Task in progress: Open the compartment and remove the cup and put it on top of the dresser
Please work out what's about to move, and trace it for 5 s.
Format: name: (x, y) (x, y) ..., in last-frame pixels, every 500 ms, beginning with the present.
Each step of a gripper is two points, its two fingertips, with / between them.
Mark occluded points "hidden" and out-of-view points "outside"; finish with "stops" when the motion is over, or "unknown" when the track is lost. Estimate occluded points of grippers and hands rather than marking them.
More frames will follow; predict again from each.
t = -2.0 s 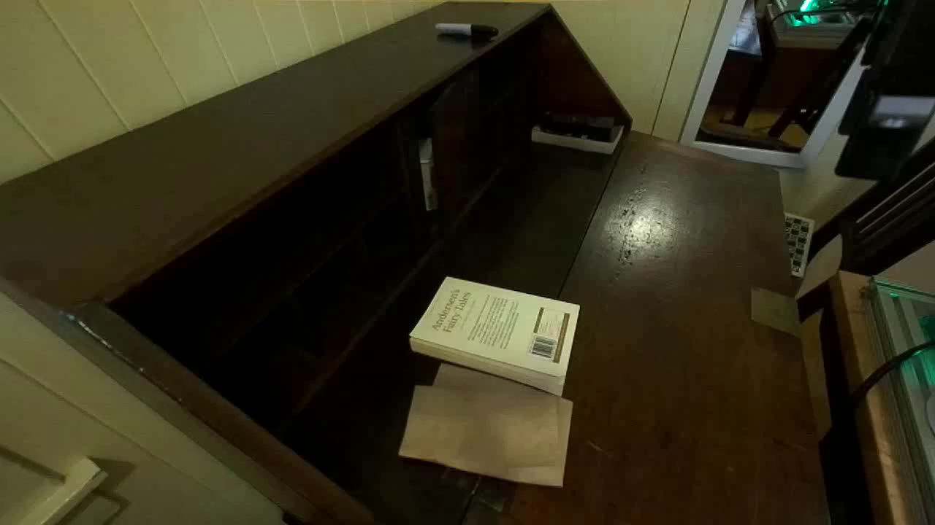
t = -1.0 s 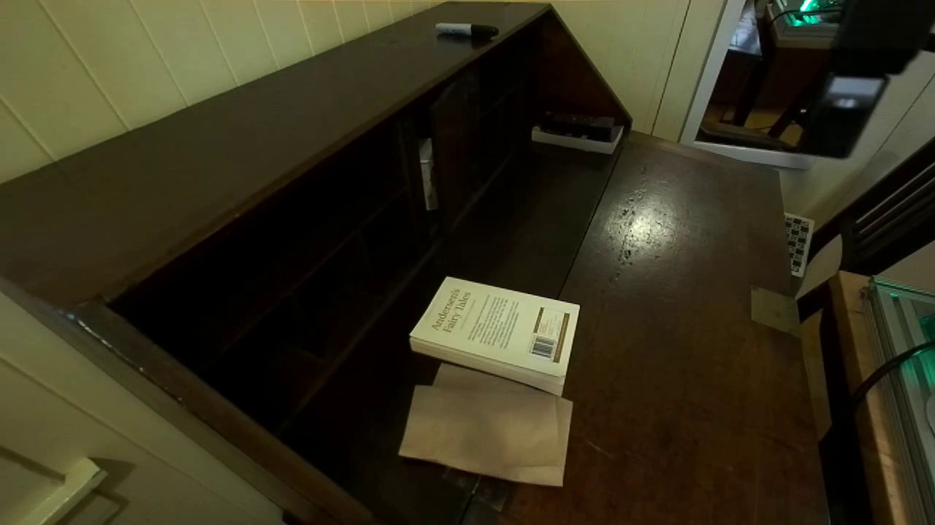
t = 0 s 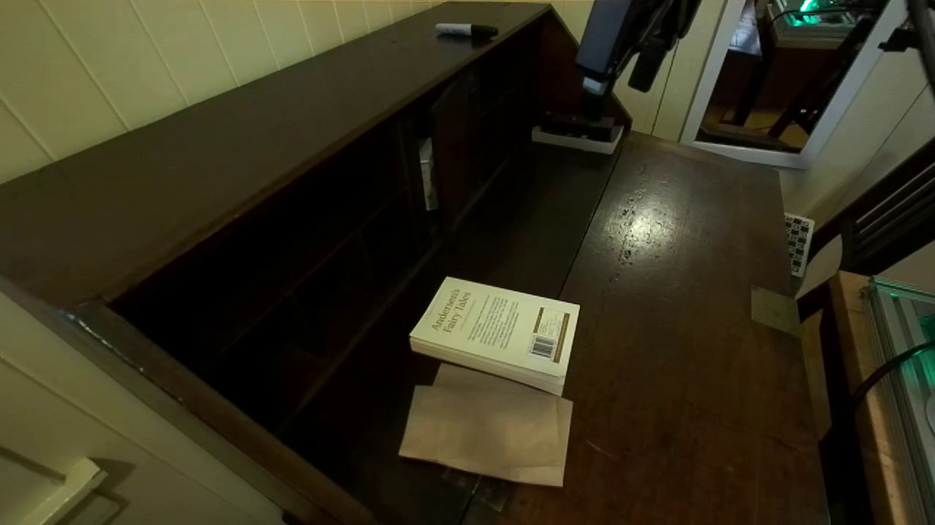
gripper: (634, 88)/(588, 113) (604, 91)/(557, 117) (587, 87)/(539, 108) (538, 103)/(491, 122) (504, 120)/(462, 146) (485, 116)/(442, 146) (484, 110)/(439, 142) (487, 112)/(441, 143) (488, 116)/(441, 145) (477, 117)/(430, 145) (467, 119)/(419, 146)

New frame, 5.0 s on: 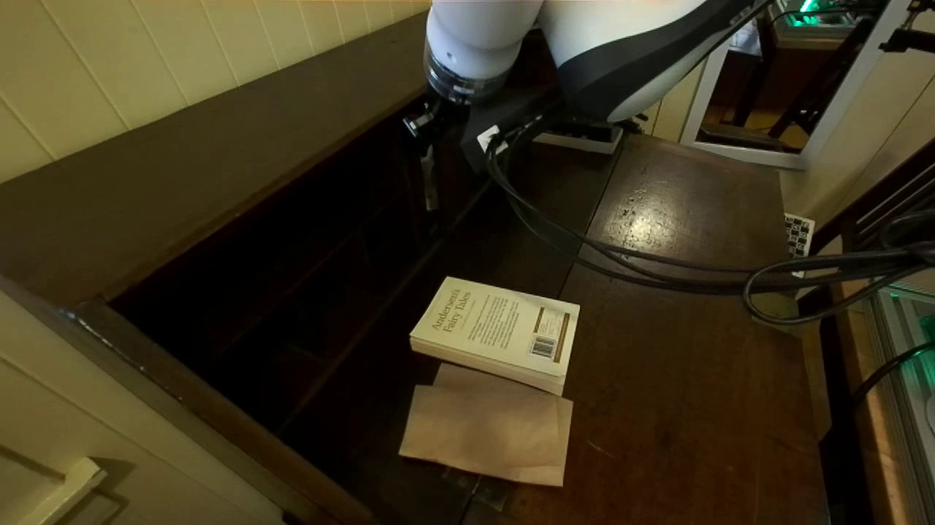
dark wooden compartment door: (456, 149) (456, 149) (456, 149) (459, 150) (466, 152) (474, 153) (476, 153) (476, 153) (477, 153) (479, 153) (487, 151)
gripper: (467, 119)/(419, 146) (470, 119)/(423, 147) (479, 118)/(431, 145) (486, 120)/(438, 147) (511, 114)/(462, 144) (527, 107)/(479, 139) (552, 101)/(506, 135) (550, 101)/(504, 133) (533, 103)/(487, 131) (534, 108)/(488, 133) (549, 101)/(503, 127)

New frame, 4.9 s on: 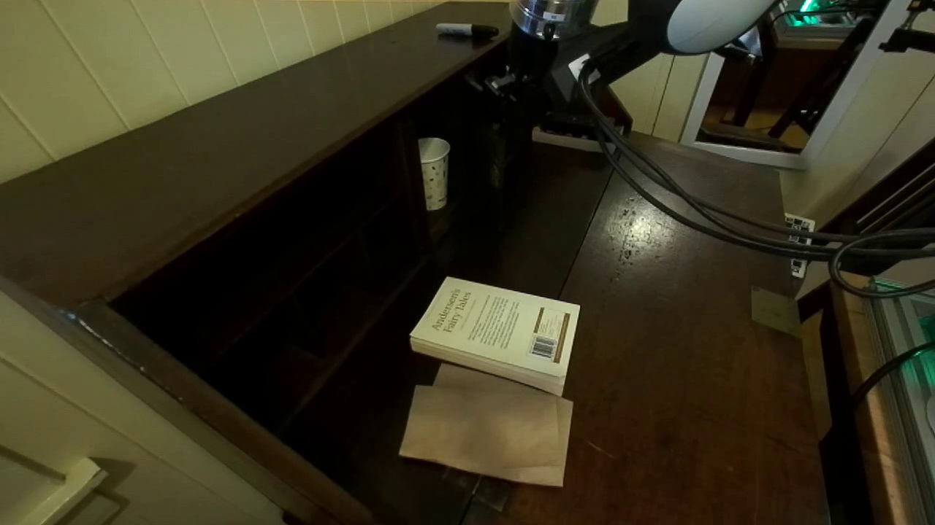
dark wooden compartment door: (484, 152) (497, 150) (504, 147) (504, 147) (503, 147) (504, 147) (507, 144) stops
gripper: (542, 104)/(497, 129) (574, 87)/(527, 116) (604, 66)/(555, 98) (600, 68)/(552, 99) (574, 74)/(527, 99) (579, 77)/(533, 101) (599, 72)/(552, 96) (602, 68)/(553, 89) (575, 83)/(519, 95) (567, 100)/(508, 104) (554, 123)/(499, 122)

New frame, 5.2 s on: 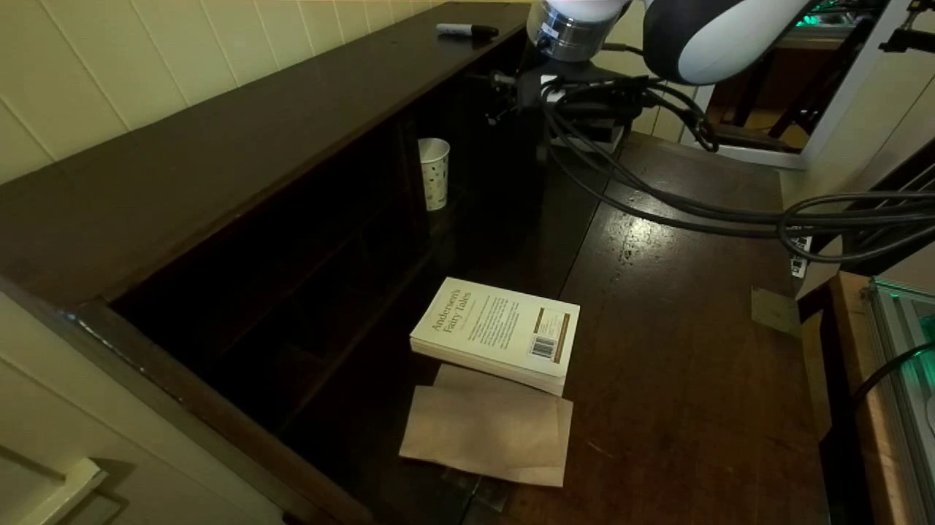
patterned paper cup: (432, 174) (432, 174) (432, 174) (432, 174) (432, 174) (432, 174) (432, 174) (432, 174) (432, 175) (436, 179) (446, 187)
gripper: (549, 132)/(495, 129) (526, 131)/(475, 122) (502, 139)/(452, 126) (491, 143)/(442, 133) (482, 142)/(436, 131) (472, 151)/(425, 140) (466, 161)/(421, 146) (468, 172)/(424, 154) (462, 172)/(432, 159) (451, 175)/(445, 172) (447, 186)/(447, 186)

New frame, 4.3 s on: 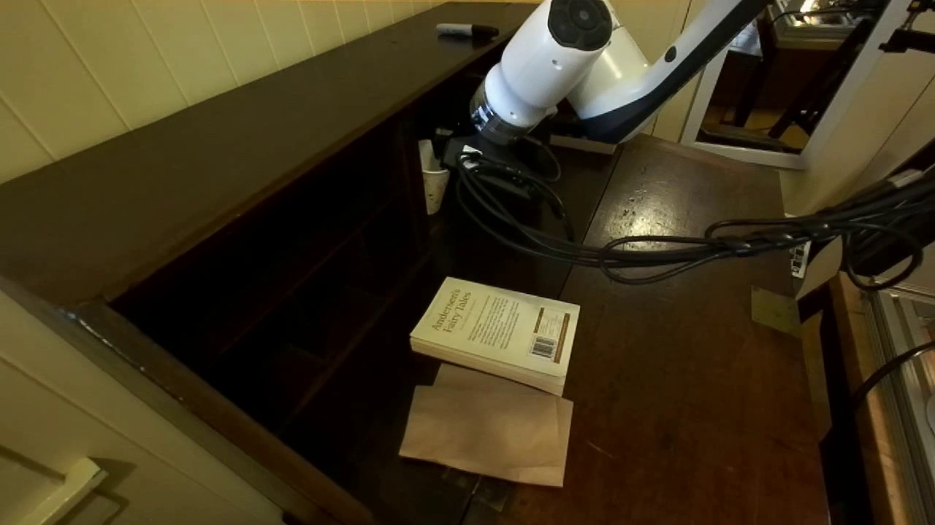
patterned paper cup: (432, 176) (443, 185) (453, 193) (465, 203) (481, 215) (489, 195) (496, 137) (503, 81) (505, 31) (495, 7) (475, 9)
gripper: (455, 175)/(441, 168) (448, 181)/(447, 181) (458, 192)/(457, 192) (483, 214)/(483, 214) (501, 226)/(500, 226) (507, 192)/(506, 191) (514, 130)/(514, 130) (530, 63)/(529, 63) (534, 10)/(533, 9) outside outside

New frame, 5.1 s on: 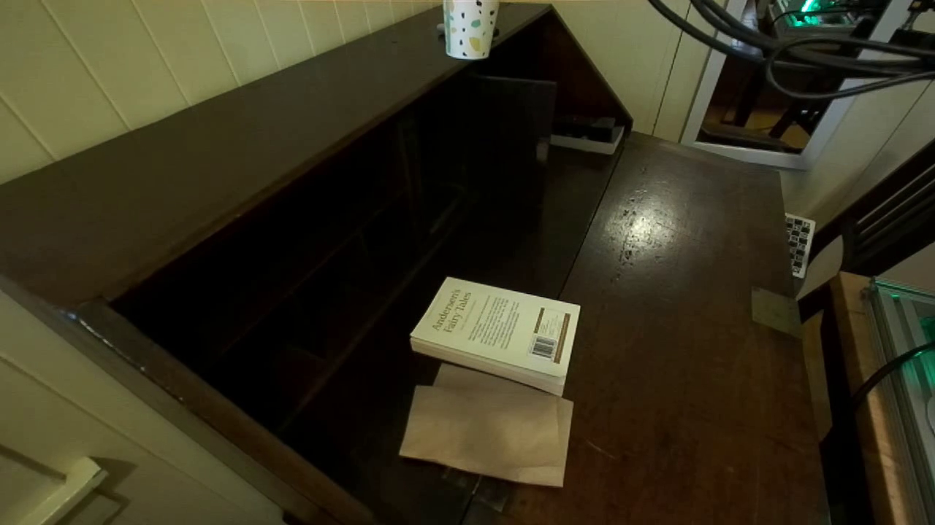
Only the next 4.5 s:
patterned paper cup: (469, 10) (450, 14) (432, 18) (424, 23) stops
gripper: outside outside outside outside/(429, 1) outside outside outside outside outside outside

